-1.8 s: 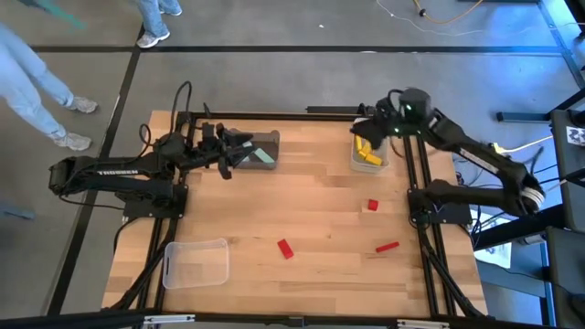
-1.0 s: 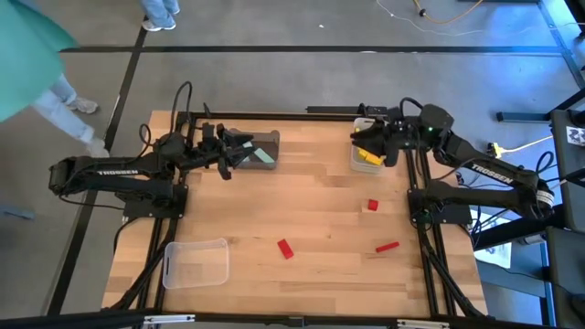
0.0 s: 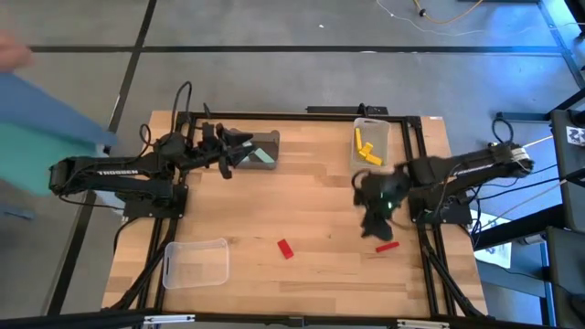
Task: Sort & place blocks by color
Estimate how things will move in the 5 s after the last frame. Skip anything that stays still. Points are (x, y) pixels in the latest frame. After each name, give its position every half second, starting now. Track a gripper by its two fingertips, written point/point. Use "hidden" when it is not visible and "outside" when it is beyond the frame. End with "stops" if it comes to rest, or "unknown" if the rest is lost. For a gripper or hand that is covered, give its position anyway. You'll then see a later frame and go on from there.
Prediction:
long red rectangular block: (388, 247) hidden hidden hidden (303, 214) (297, 193) (289, 179) (286, 178) (287, 180) (280, 178) (262, 172)
robot's left gripper: (253, 136)/(255, 146) (254, 139)/(255, 150) (254, 139)/(255, 149) (254, 138)/(255, 149) (254, 138)/(255, 149) (260, 151)/(260, 162) (274, 176)/(273, 188) (291, 178)/(292, 190) (293, 185)/(293, 189) (289, 185)/(289, 187) (256, 170)/(256, 172)
robot's right gripper: (362, 237)/(362, 227) (383, 262)/(377, 249) (387, 256)/(384, 244) (378, 254)/(377, 251) (308, 229)/(308, 226) (294, 185)/(294, 183) (286, 177)/(286, 174) (283, 177)/(284, 174) (284, 179)/(284, 176) (287, 185)/(288, 173) (318, 183)/(321, 167)

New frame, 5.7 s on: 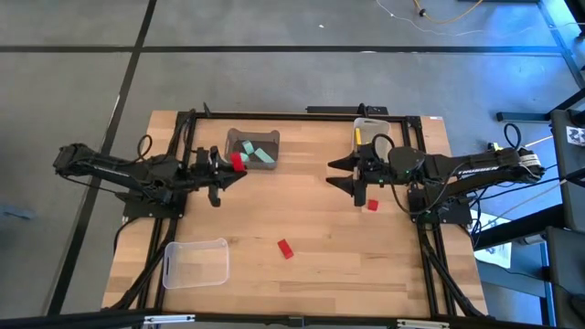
long red rectangular block: (238, 163) (228, 228) (213, 255) (203, 264) (208, 262) stops
robot's left gripper: (247, 169)/(247, 171) (233, 230)/(232, 233) (194, 272)/(194, 276) (197, 266)/(197, 271) (208, 246)/(208, 260) (238, 167)/(241, 180) (251, 167)/(251, 180) (251, 165)/(251, 177) (250, 162)/(252, 174) stops
robot's right gripper: (326, 179)/(328, 165) (326, 180)/(329, 166) (327, 181)/(329, 167) (327, 180)/(330, 166) (327, 180)/(330, 166) (327, 180)/(330, 166) (326, 179)/(329, 165) (327, 181)/(331, 172) (368, 198)/(383, 197) (367, 204)/(383, 206) (373, 206)/(381, 207)

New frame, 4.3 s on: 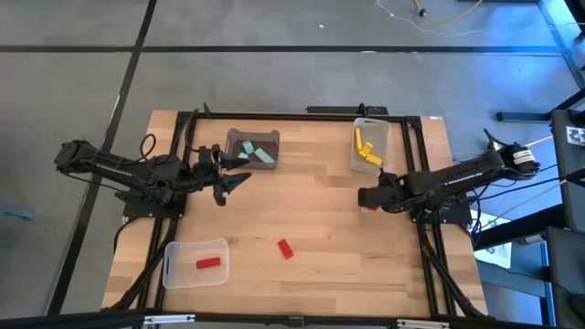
small red block: (373, 205) hidden hidden (308, 190) (304, 203) (301, 216) (297, 229) (282, 216) (263, 204) (244, 192) (240, 188)
robot's left gripper: (250, 161)/(251, 173) (250, 160)/(251, 172) (249, 158)/(251, 170) (250, 161)/(251, 173) (282, 200)/(280, 216) (304, 220)/(299, 236) (302, 227)/(300, 232) (290, 219)/(289, 224) (251, 196)/(252, 200) (244, 189)/(244, 193) (244, 186)/(244, 191)
robot's right gripper: (366, 203)/(381, 205) (368, 206)/(382, 208) (349, 202)/(355, 201) (305, 196)/(307, 193) (301, 214)/(302, 210) (297, 230)/(297, 226) (299, 235)/(299, 231) (306, 238)/(304, 229) (325, 232)/(327, 219) (335, 222)/(340, 209) (331, 187)/(335, 167)

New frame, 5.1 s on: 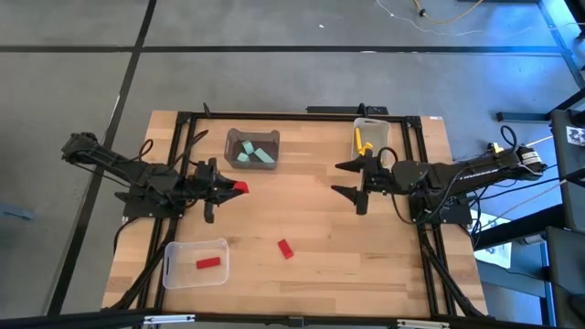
small red block: (240, 187) (240, 199) (218, 248) (208, 264) (210, 271) (212, 276) stops
robot's left gripper: (244, 186)/(244, 190) (244, 197)/(244, 201) (207, 262)/(206, 267) (205, 264)/(205, 269) (205, 260)/(205, 273) (235, 210)/(237, 223) (256, 185)/(254, 198) stops
robot's right gripper: (331, 187)/(335, 167) (331, 187)/(335, 167) (331, 187)/(335, 168) (331, 188)/(335, 169) (331, 188)/(336, 169) (332, 191)/(335, 173) (332, 191)/(334, 174) (332, 192)/(334, 180) (311, 235)/(322, 221) (287, 259)/(301, 247) (281, 258)/(296, 245)

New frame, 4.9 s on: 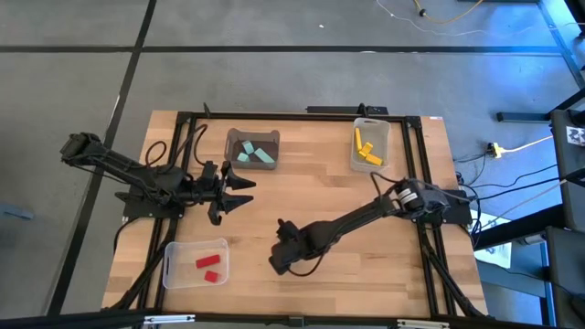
red wedge block: hidden hidden hidden (328, 221) (323, 210) (315, 207) (302, 219) (291, 227) (287, 226) (284, 224) (266, 205)
robot's left gripper: (256, 185)/(253, 197) (256, 185)/(253, 197) (256, 185)/(253, 197) (258, 190)/(257, 203) (264, 188)/(265, 202) (264, 189)/(265, 202) (287, 202)/(284, 216) (297, 219)/(292, 232) (295, 228)/(294, 230) (290, 227)/(289, 229) (263, 208)/(262, 210)
robot's right gripper: (281, 258)/(296, 245) (285, 256)/(298, 245) (316, 242)/(320, 235) (334, 228)/(336, 224) (323, 214)/(323, 208) (322, 211)/(322, 206) (309, 226)/(309, 221) (298, 235)/(296, 230) (297, 235)/(296, 230) (306, 231)/(305, 221) (332, 225)/(334, 212)

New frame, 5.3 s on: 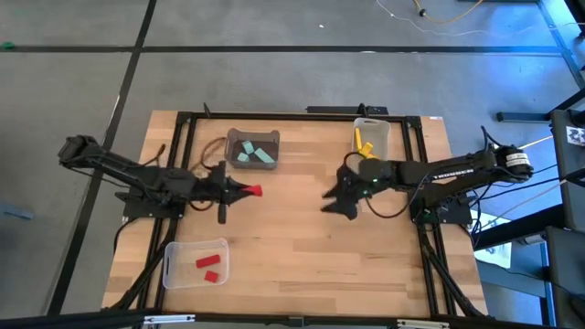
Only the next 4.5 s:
red wedge block: (253, 190) (249, 182) (225, 220) hidden hidden (186, 269) stops
robot's left gripper: (254, 191)/(254, 193) (249, 181)/(249, 183) (235, 214)/(235, 215) (188, 263)/(187, 265) (185, 264)/(184, 269) (183, 259)/(183, 272) (232, 207)/(232, 221) (244, 168)/(244, 173) (231, 151)/(231, 151) (237, 170)/(237, 170)
robot's right gripper: (323, 213)/(324, 201) (313, 191)/(314, 172) stops

